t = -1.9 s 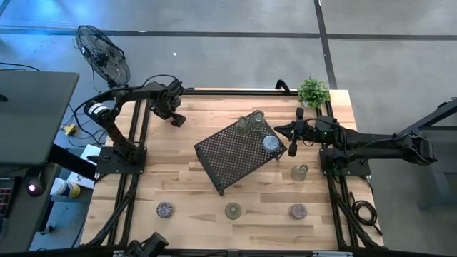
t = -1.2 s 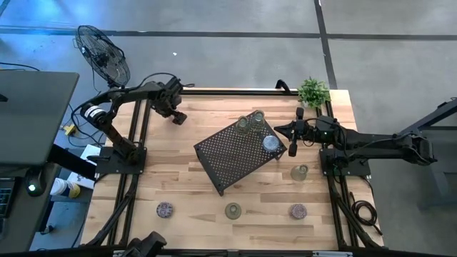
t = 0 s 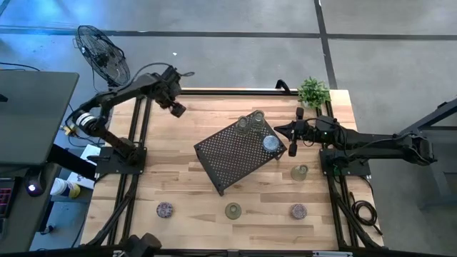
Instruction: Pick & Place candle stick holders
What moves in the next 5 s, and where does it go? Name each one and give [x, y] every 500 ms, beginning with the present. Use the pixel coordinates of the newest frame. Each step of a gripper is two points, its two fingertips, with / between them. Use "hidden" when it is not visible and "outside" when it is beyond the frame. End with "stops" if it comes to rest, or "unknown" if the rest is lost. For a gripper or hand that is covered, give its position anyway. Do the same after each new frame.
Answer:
pink patterned candle tin: hidden [199, 116] [228, 146] [231, 149] [232, 151] [232, 152] [229, 152] stops
robot's left gripper: [170, 106]/[178, 112] [197, 114]/[202, 125] [227, 139]/[228, 152] [230, 142]/[231, 156] [230, 143]/[231, 157] [230, 146]/[230, 160] [225, 146]/[225, 161] [221, 144]/[219, 162] [207, 156]/[206, 159] [193, 126]/[193, 127] [192, 125]/[192, 125]
robot's right gripper: [273, 128]/[273, 128] [273, 128]/[273, 127] [273, 128]/[273, 128] [273, 129]/[273, 129] [273, 129]/[273, 129] [273, 129]/[273, 129] [273, 129]/[273, 129] [273, 129]/[273, 129] [273, 129]/[273, 129] [246, 145]/[247, 144] [230, 162]/[231, 147]

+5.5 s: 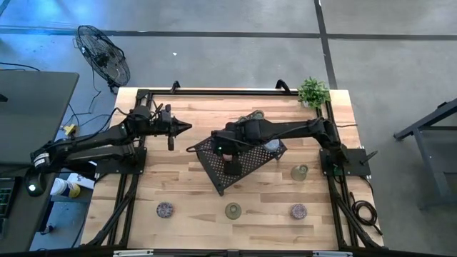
pink patterned candle tin: [227, 152] [227, 152] [230, 154] hidden hidden hidden hidden hidden hidden [256, 150] [256, 150]
robot's left gripper: [192, 125]/[192, 126] [192, 125]/[192, 126] [192, 125]/[192, 126] [192, 126]/[192, 126] [192, 127]/[192, 128] [192, 127]/[192, 127] [192, 127]/[192, 127] [192, 127]/[192, 127] [192, 127]/[192, 127] [192, 130]/[192, 131] [195, 139]/[195, 140]
robot's right gripper: [226, 162]/[227, 145] [225, 161]/[226, 145] [227, 162]/[228, 148] [242, 168]/[244, 153] [247, 163]/[250, 147] [251, 158]/[255, 144] [252, 158]/[255, 144] [252, 158]/[256, 142] [252, 153]/[256, 136] [259, 173]/[261, 164] [290, 175]/[290, 175]

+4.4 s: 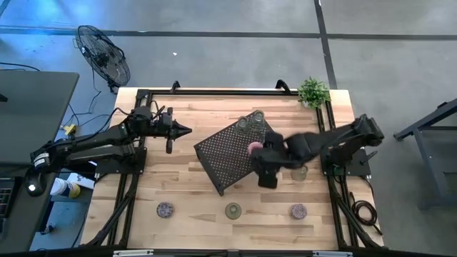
clear glass candlestick holder: [299, 173] hidden hidden hidden hidden hidden hidden hidden hidden hidden [247, 200]
robot's left gripper: [192, 130]/[192, 131] [194, 137]/[194, 138] [195, 148]/[195, 149] [194, 151]/[194, 152] [194, 151]/[194, 152] [194, 151]/[194, 152] [195, 160]/[195, 160] [200, 174]/[199, 174] [217, 193]/[216, 196] [237, 196]/[232, 211] [246, 196]/[242, 212]
robot's right gripper: [259, 168]/[261, 155] [283, 178]/[283, 177] [304, 172]/[310, 168] [299, 171]/[309, 163] [299, 174]/[309, 165] [299, 171]/[306, 165] [297, 173]/[302, 167] [286, 182]/[291, 174] [264, 202]/[266, 192] [251, 207]/[252, 196] [245, 206]/[246, 194]

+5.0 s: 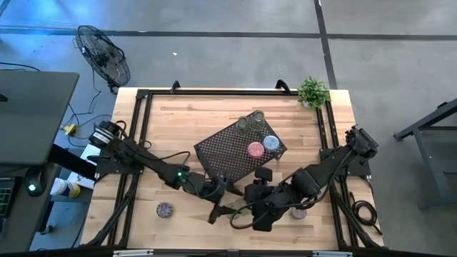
clear glass candlestick holder: [247, 200] [244, 198] [239, 196] [231, 163] [226, 142] [226, 136] stops
robot's left gripper: [246, 196]/[242, 212] [250, 198]/[247, 209] [247, 198]/[245, 204] [237, 160]/[237, 167] [234, 136]/[235, 142] [230, 128]/[231, 134] [233, 130]/[234, 136] [233, 130]/[234, 136] [232, 126]/[233, 137] [221, 126]/[223, 137] [205, 155]/[204, 156]
robot's right gripper: [245, 206]/[246, 194] [241, 206]/[241, 195] [240, 201]/[242, 186] [261, 176]/[262, 171] [259, 162]/[260, 162] [259, 162]/[259, 162] [259, 162]/[259, 162] [259, 163]/[259, 163] [259, 164]/[259, 164] [259, 164]/[259, 164] [258, 168]/[258, 168]

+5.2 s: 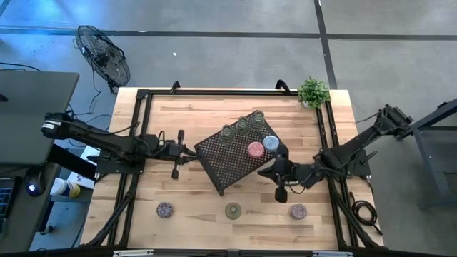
mauve patterned candle tin: [298, 211] [298, 211] [298, 211] [298, 211] [298, 211] [297, 210] hidden hidden [273, 186] [271, 186] [268, 188]
robot's right gripper: [258, 174]/[258, 174] [284, 195]/[284, 195] [298, 209]/[300, 206] [296, 217]/[305, 206] [292, 218]/[300, 206] [291, 218]/[298, 206] [284, 212]/[291, 200] [273, 201]/[279, 188] [269, 194]/[274, 181] [267, 194]/[273, 181] [266, 198]/[271, 185]

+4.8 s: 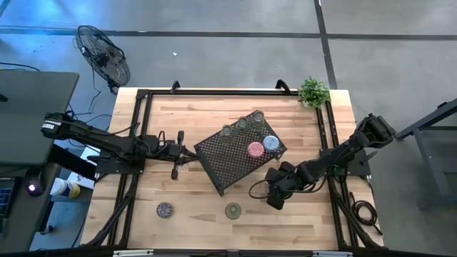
mauve patterned candle tin: [271, 186] [264, 191] [243, 171] [240, 166] [238, 160] stops
robot's right gripper: [268, 194]/[273, 181] [259, 204]/[262, 189] [241, 179]/[244, 163] [238, 169]/[240, 155] [237, 167]/[239, 152] [237, 168]/[239, 151] [236, 165]/[238, 149] [243, 173]/[244, 162] [260, 203]/[260, 202] [245, 217]/[246, 204] [231, 217]/[233, 199]

